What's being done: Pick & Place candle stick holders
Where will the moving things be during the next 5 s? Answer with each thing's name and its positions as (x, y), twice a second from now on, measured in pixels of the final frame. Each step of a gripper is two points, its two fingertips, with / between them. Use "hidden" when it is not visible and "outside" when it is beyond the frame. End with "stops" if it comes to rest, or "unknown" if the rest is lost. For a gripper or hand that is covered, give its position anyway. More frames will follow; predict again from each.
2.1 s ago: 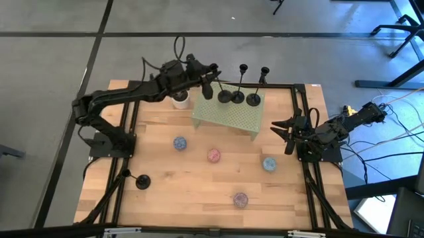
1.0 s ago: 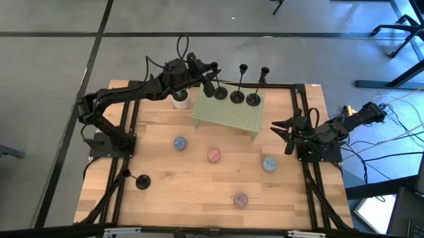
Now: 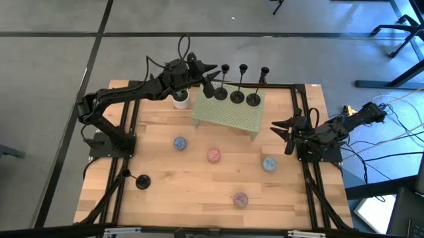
robot's left gripper: (217, 66)/(220, 70) (217, 66)/(221, 72) (206, 94)/(207, 102) (172, 134)/(170, 140) (155, 141)/(153, 147) (130, 151)/(129, 157) (126, 155)/(124, 161) (125, 157)/(124, 163) (127, 170)/(125, 177) (135, 171)/(133, 178) (139, 169)/(138, 176)

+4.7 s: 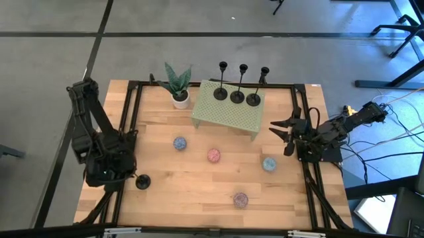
black candlestick holder: (136, 179) (136, 179) (136, 179) (136, 178) (136, 177) (151, 169) (179, 131) (198, 105) (197, 95) (197, 88) (196, 86)
robot's left gripper: (136, 171)/(134, 177) (140, 169)/(139, 176) (138, 172)/(136, 179) (137, 172)/(136, 179) (138, 174)/(137, 178) (148, 164)/(148, 168) (173, 126)/(173, 130) (194, 96)/(196, 98) (194, 78)/(196, 80) (196, 79)/(198, 81) (197, 79)/(199, 81)

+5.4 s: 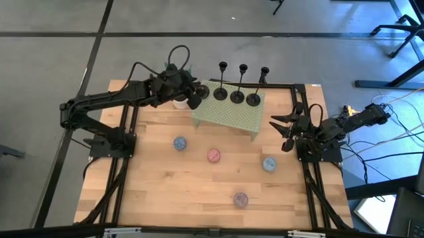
black candlestick holder: (196, 85) (197, 82) (198, 80) (198, 80) (198, 81) (199, 81) (199, 81) (199, 81) (198, 77) (203, 80) (206, 82)
robot's left gripper: (197, 79)/(199, 81) (197, 77)/(200, 82) (195, 75)/(199, 80) (195, 75)/(199, 80) (194, 73)/(198, 79) (195, 71)/(199, 76) (198, 71)/(201, 76) (198, 67)/(201, 71) (201, 69)/(202, 69) (204, 69)/(205, 70) (208, 72)/(208, 73)

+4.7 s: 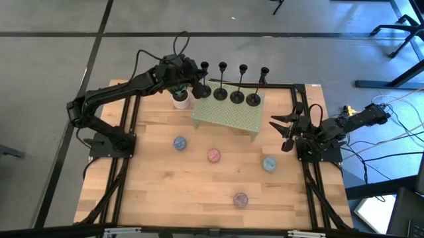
robot's left gripper: (207, 72)/(207, 72) (209, 73)/(209, 73) (209, 73)/(209, 73) (208, 72)/(210, 75) (205, 72)/(208, 77) (193, 86)/(195, 94) (180, 124)/(181, 134) (172, 142)/(173, 153) (178, 138)/(179, 150) (178, 136)/(179, 149) (183, 138)/(183, 151)
robot's right gripper: (269, 122)/(271, 117) (269, 122)/(271, 117) (269, 122)/(271, 117) (269, 122)/(271, 117) (269, 122)/(271, 117) (266, 134)/(266, 127) (260, 141)/(261, 127) (260, 145)/(260, 130) stops

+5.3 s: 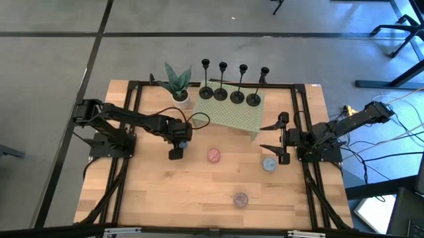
dark blue patterned candle tin: (181, 143) (181, 143) (184, 147) (187, 150) (193, 147) (197, 124) (200, 109) stops
robot's left gripper: (183, 138)/(183, 151) (183, 138)/(183, 151) (182, 138)/(182, 151) (184, 142)/(183, 153) (196, 139)/(194, 152) (201, 116)/(200, 129) (200, 101)/(203, 114) stops

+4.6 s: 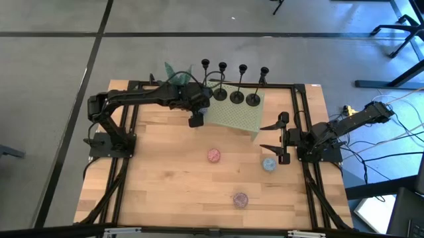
robot's left gripper: (201, 101)/(203, 115) (201, 97)/(203, 112) (197, 95)/(199, 111) (193, 109)/(194, 127) (189, 126)/(190, 142) (194, 140)/(193, 156) (197, 144)/(197, 159) (200, 146)/(200, 161) (206, 148)/(207, 163) (207, 143)/(210, 157) (213, 147)/(215, 160)

